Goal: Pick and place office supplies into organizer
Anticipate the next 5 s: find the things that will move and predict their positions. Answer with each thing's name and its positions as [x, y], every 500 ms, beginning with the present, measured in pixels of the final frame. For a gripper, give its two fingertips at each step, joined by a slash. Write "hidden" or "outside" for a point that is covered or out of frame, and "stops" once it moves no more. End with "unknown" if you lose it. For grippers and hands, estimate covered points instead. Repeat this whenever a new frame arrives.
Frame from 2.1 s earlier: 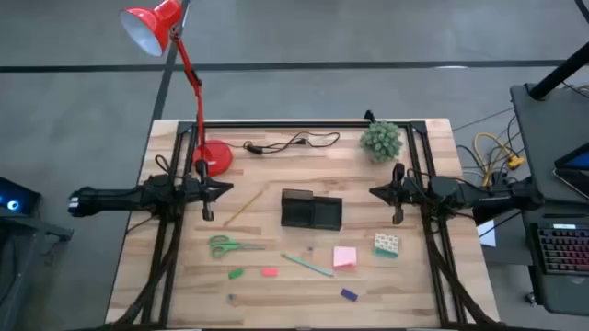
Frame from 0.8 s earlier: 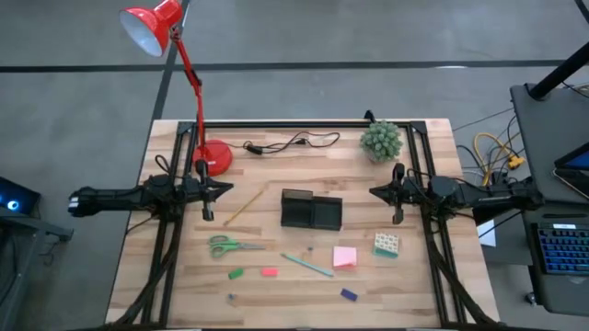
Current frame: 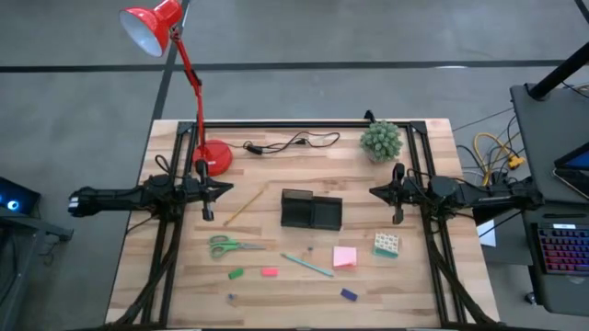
robot's left gripper: [232, 186]/[232, 186] [232, 186]/[232, 186] [232, 186]/[232, 186] [232, 186]/[232, 186] [232, 186]/[232, 186] [232, 186]/[232, 186] [232, 186]/[232, 186] [232, 186]/[232, 186] [227, 179]/[227, 180] [219, 169]/[220, 175] [218, 168]/[219, 173]
robot's right gripper: [369, 190]/[369, 190] [369, 190]/[369, 190] [369, 190]/[369, 190] [369, 190]/[369, 190] [369, 190]/[369, 190] [369, 190]/[369, 190] [369, 190]/[369, 190] [369, 190]/[369, 190] [371, 191]/[371, 190] [372, 207]/[368, 196] [353, 214]/[352, 203]

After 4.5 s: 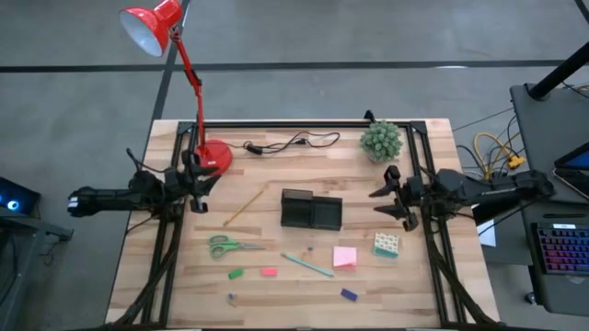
robot's right gripper: [372, 207]/[368, 196] [353, 214]/[352, 203] [362, 238]/[362, 228] [375, 259]/[378, 248] [380, 257]/[383, 247] [381, 256]/[384, 246] [383, 253]/[386, 243] [380, 256]/[383, 246] [381, 254]/[383, 246] [383, 251]/[383, 250] [382, 252]/[382, 252]

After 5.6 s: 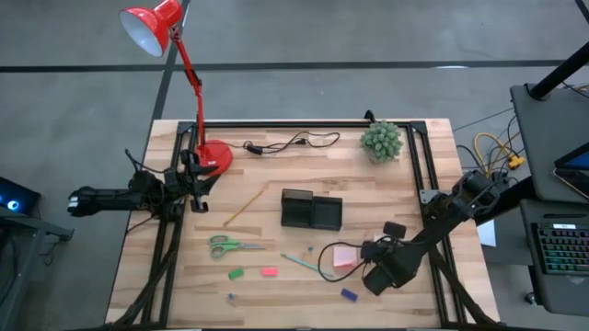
patterned teal notepad: [384, 246] [375, 248] [366, 250] [364, 251] [364, 251] [364, 251] [364, 251] [364, 251] [364, 250] [365, 248] [366, 246]
robot's right gripper: [383, 250]/[383, 250] [373, 245]/[373, 245] [368, 247]/[369, 246] [363, 258]/[364, 246] [363, 262]/[364, 250] [362, 264]/[363, 252] [363, 264]/[363, 252] [362, 262]/[363, 250] [361, 258]/[362, 247] [362, 255]/[362, 249] [363, 252]/[363, 252]

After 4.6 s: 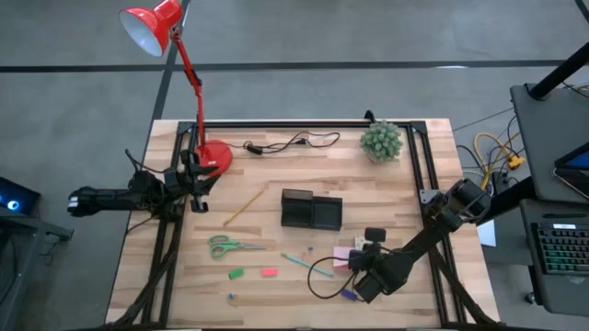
patterned teal notepad: [365, 247] [366, 246] [360, 241] [345, 227] [329, 210] [331, 209] [329, 209] [328, 210] [327, 210] [327, 214] [327, 216]
robot's right gripper: [362, 253]/[362, 251] [363, 251]/[363, 251] [360, 246]/[360, 246] [343, 226]/[343, 226] [327, 212]/[327, 212] [327, 212]/[327, 212] [327, 211]/[327, 211] [326, 211]/[326, 211] [325, 213]/[325, 213] [324, 216]/[325, 213] [317, 218]/[319, 210]

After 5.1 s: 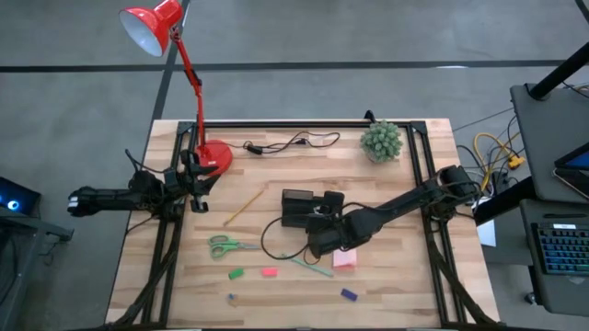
pink sticky note pad: [344, 257] hidden [344, 257] [344, 257] [344, 257] [344, 257] [343, 255] [343, 255] [343, 250] [340, 253] [333, 246]
robot's right gripper: [313, 219]/[315, 211] [322, 263]/[321, 255] [340, 279]/[338, 268] [349, 272]/[347, 259] [351, 270]/[350, 257] [348, 269]/[346, 256] [349, 267]/[347, 255] [350, 265]/[348, 256] [348, 259]/[348, 258] [344, 261]/[344, 261] [340, 260]/[340, 260]

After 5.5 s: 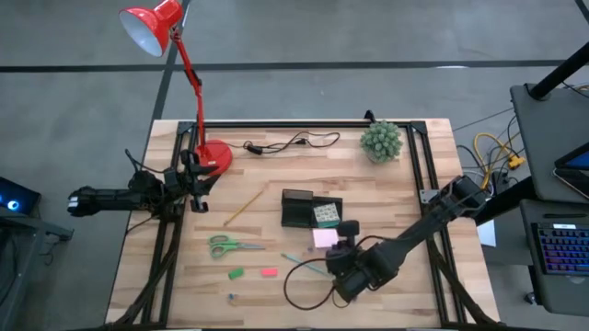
pink sticky note pad: [326, 240] [326, 218] [328, 211] stops
robot's right gripper: [332, 244]/[332, 244] [332, 222]/[332, 222] [334, 217]/[334, 217] [333, 214]/[333, 214] [332, 216]/[333, 213] [332, 216]/[332, 212] [317, 233]/[317, 228] [331, 275]/[331, 268] [345, 300]/[347, 287] [349, 299]/[353, 288] [346, 301]/[348, 290]

